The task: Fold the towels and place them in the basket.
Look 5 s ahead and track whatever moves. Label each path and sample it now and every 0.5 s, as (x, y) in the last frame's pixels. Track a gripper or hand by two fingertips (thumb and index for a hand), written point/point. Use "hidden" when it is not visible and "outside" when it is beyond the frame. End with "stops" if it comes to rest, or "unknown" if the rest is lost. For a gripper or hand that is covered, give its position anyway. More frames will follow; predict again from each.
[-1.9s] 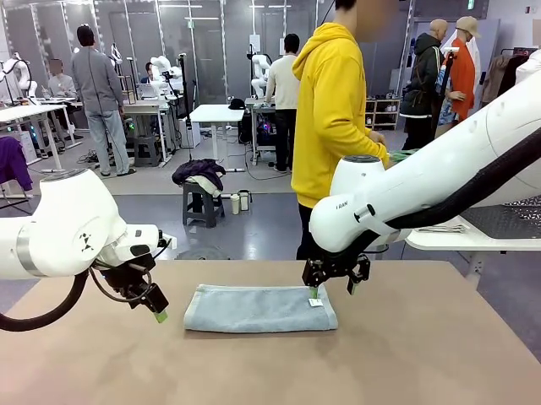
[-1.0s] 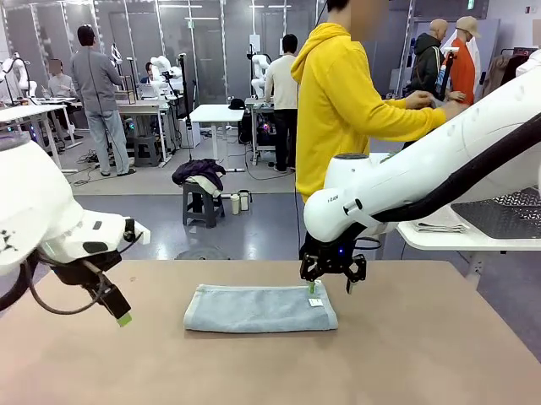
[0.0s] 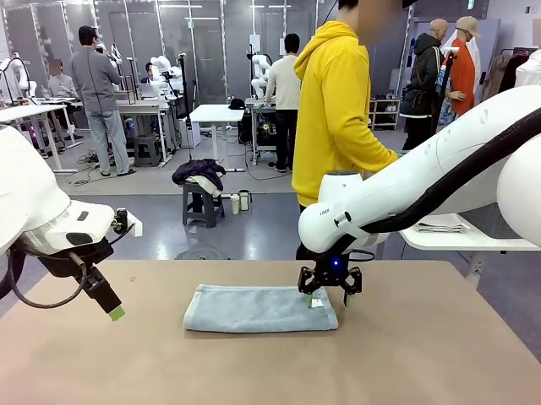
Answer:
light blue towel: (260, 309) (261, 309) (262, 309) (263, 308) (271, 307) (279, 304) (272, 304) (261, 304) (252, 305) stops
hand on the left: (411, 165)/(418, 170) (415, 170)/(422, 176) outside outside outside outside (358, 223)/(356, 234) outside outside outside outside
robot's right gripper: (345, 306)/(311, 305) (338, 308)/(314, 307) (326, 307)/(320, 306) (324, 306)/(322, 305) (331, 291)/(329, 291) (336, 279)/(334, 279) (302, 267)/(299, 267) (269, 275)/(266, 275) (239, 280)/(236, 280) (233, 285)/(227, 285) (242, 285)/(210, 283)

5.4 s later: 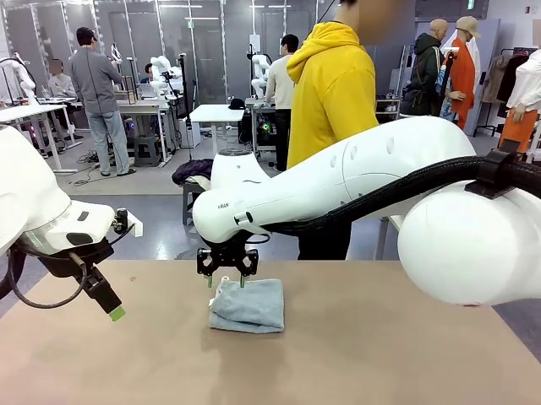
hand on the left: outside (369, 220)/(365, 230) outside (368, 219)/(362, 226) (353, 231)/(348, 235) (352, 233)/(347, 237) (348, 222)/(343, 225) outside (371, 149)/(371, 158) (369, 146)/(368, 157) (368, 143)/(364, 154)
robot's right gripper: (241, 285)/(210, 283) (243, 282)/(208, 280) (243, 283)/(208, 281) (243, 283)/(208, 281) (243, 283)/(208, 281) (250, 277)/(214, 272) (285, 274)/(252, 261) (297, 283)/(270, 263) (299, 293)/(276, 270) (293, 298)/(273, 275) (290, 303)/(270, 280)

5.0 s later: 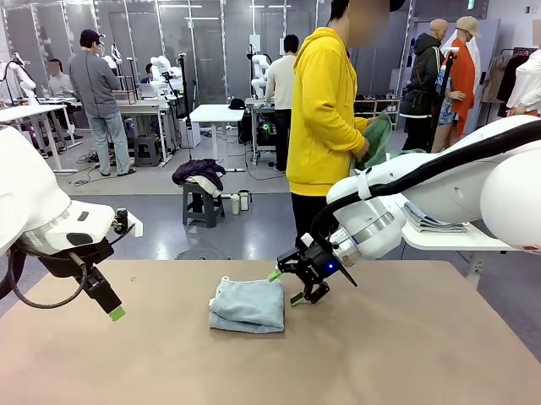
light blue towel: (248, 306) (244, 306) (241, 306) (238, 306) (238, 306) (238, 306) (262, 305) (320, 301) (361, 297) (399, 298) (420, 299)
green towel: (374, 143) (369, 157) (364, 171) (358, 185) (338, 198) (325, 206) (326, 207) (338, 200) (340, 198) (337, 198) (322, 200)
hand on the left: (368, 143)/(364, 154) (369, 148)/(367, 158) (369, 154)/(369, 162) (370, 159)/(371, 166) (350, 166)/(347, 175) (340, 173)/(336, 182) (338, 174)/(334, 183) (346, 169)/(342, 178) (346, 168)/(343, 176) (345, 169)/(341, 177) (329, 171)/(325, 179)
hand on the right: (374, 119)/(380, 117) (370, 130)/(375, 131) (366, 140)/(370, 144) (363, 151)/(365, 158) (341, 155)/(348, 166) (330, 162)/(337, 174) (328, 163)/(335, 175) (339, 158)/(344, 170) (342, 158)/(345, 170) (339, 158)/(343, 171) (324, 160)/(327, 172)
robot's right gripper: (290, 303)/(270, 280) (280, 306)/(260, 282) (268, 303)/(259, 292) (264, 301)/(261, 297) (264, 301)/(263, 300) (264, 301)/(263, 300) (286, 300)/(284, 299) (344, 291)/(343, 290) (388, 288)/(387, 286) (426, 289)/(425, 288) (446, 293)/(445, 292)

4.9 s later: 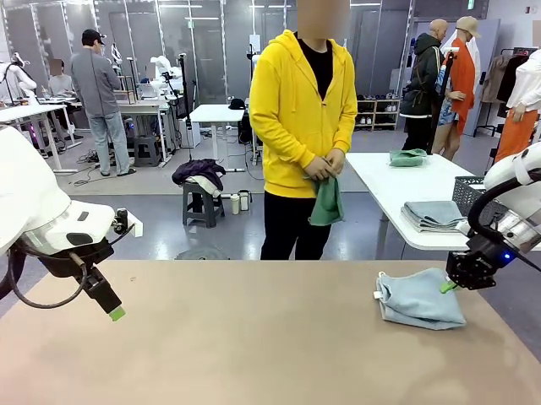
green towel: (325, 199) (309, 201) (293, 204) (284, 204) (296, 203) (317, 203) (319, 204) (316, 207) (293, 219) (269, 231) (265, 248)
hand on the left: (333, 170)/(329, 178) (315, 173)/(310, 181) (297, 177)/(290, 184) (286, 180)/(280, 186) (297, 176)/(292, 184) (319, 176)/(314, 183) (322, 176)/(317, 184) (318, 178)/(313, 186) (285, 188)/(281, 196) (252, 198)/(249, 206) (235, 212)/(231, 221)
hand on the right: (327, 159)/(330, 171) (310, 162)/(312, 174) (293, 165)/(294, 176) (283, 165)/(284, 177) (298, 163)/(297, 175) (319, 163)/(319, 175) (323, 164)/(322, 176) (324, 168)/(323, 178) (310, 179)/(309, 189) (295, 190)/(295, 199) (295, 205)/(294, 215)
robot's left gripper: (119, 316)/(100, 292) (119, 316)/(100, 292) (119, 316)/(100, 292) (119, 316)/(100, 292) (119, 316)/(100, 292) (119, 316)/(100, 292) (119, 316)/(100, 292) (119, 316)/(100, 292) (119, 316)/(100, 292) (120, 305)/(100, 281) (114, 288)/(95, 267)
robot's right gripper: (445, 293)/(443, 292) (452, 292)/(447, 289) (466, 296)/(441, 280) (476, 286)/(447, 269) (473, 281)/(442, 264) (475, 283)/(444, 266) (475, 283)/(444, 266) (475, 283)/(444, 266) (475, 283)/(444, 266) (480, 266)/(448, 252) (485, 260)/(449, 256)

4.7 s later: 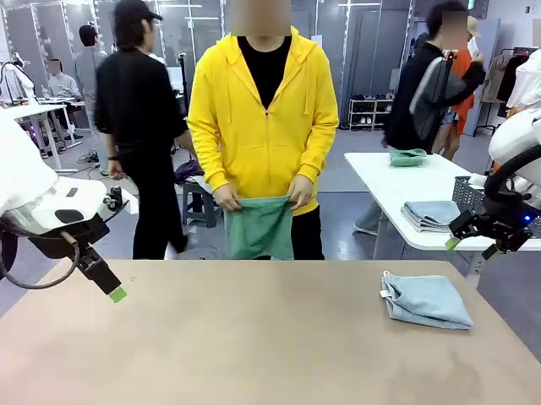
green towel: (260, 236) (269, 257) (269, 248) (258, 256) (252, 278) (252, 304) (251, 320) stops
hand on the left: (239, 202)/(236, 210) (231, 218)/(228, 228) (217, 200)/(214, 210) (190, 186)/(183, 196) (186, 200)/(178, 211) (198, 229)/(192, 241) (224, 246)/(226, 254) (258, 250)/(255, 260) (285, 246)/(281, 256) outside outside
hand on the right: (289, 194)/(290, 203) (299, 213)/(297, 222) (304, 200)/(300, 207) (310, 188)/(305, 197) (314, 202)/(313, 214) (317, 231)/(323, 246) (324, 229)/(331, 243) (322, 205)/(326, 216) (329, 201)/(330, 212) outside outside
robot's left gripper: (120, 296)/(100, 274) (104, 285)/(86, 264) (80, 284)/(66, 263) (78, 284)/(67, 262) (78, 285)/(67, 263) (78, 285)/(67, 263) (78, 285)/(67, 263) (77, 287)/(68, 261) (89, 316)/(105, 276) (116, 342)/(135, 300) (127, 348)/(146, 306)
robot's right gripper: (482, 259)/(449, 248) (488, 255)/(451, 254) (501, 260)/(474, 270) (511, 241)/(488, 259) (510, 238)/(487, 256) (510, 239)/(487, 256) (510, 239)/(487, 256) (505, 236)/(484, 257) (411, 244)/(414, 289) (359, 273)/(372, 322) (357, 301)/(364, 344)

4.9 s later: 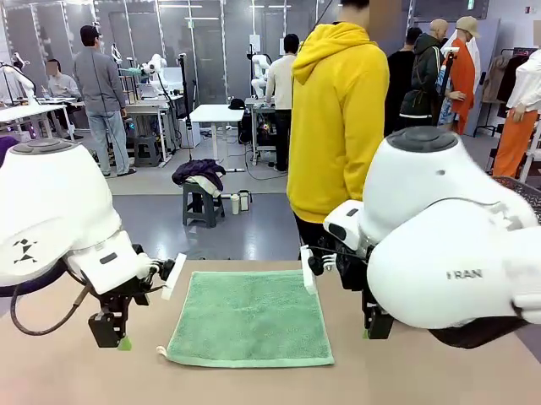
green towel: hidden (407, 158) (402, 155) (393, 142) (395, 143) (400, 147) (404, 152) (400, 157) (396, 161) (394, 174) (431, 139)
hand on the left: outside outside (383, 160)/(387, 166) (391, 156)/(395, 164) (397, 149)/(401, 156) (403, 142)/(406, 148) (408, 134)/(411, 140) (404, 148)/(405, 157) (399, 161)/(399, 173) (414, 163)/(416, 173) (441, 121)/(447, 127)
hand on the right: outside (385, 152)/(392, 154) (390, 139)/(392, 145) (387, 114)/(391, 116) (387, 109)/(393, 110) (390, 110)/(395, 111) (392, 111)/(398, 112) (391, 113)/(396, 116) (390, 116)/(395, 120) (391, 132)/(397, 137) (408, 106)/(414, 108)
robot's left gripper: (127, 347)/(146, 305) (133, 347)/(151, 305) (134, 348)/(152, 307) (156, 353)/(168, 314) (167, 368)/(177, 331) (170, 368)/(179, 333) (174, 369)/(182, 335) (174, 376)/(182, 343) (174, 378)/(182, 345) (177, 376)/(184, 344) (182, 367)/(183, 361)
robot's right gripper: (358, 295)/(366, 339) (356, 312)/(359, 354) (355, 313)/(359, 355) (341, 319)/(345, 358) (328, 326)/(335, 362) (322, 329)/(329, 364) (317, 330)/(323, 365) (317, 335)/(323, 370) (318, 342)/(323, 376) (316, 344)/(322, 379) (319, 363)/(319, 368)

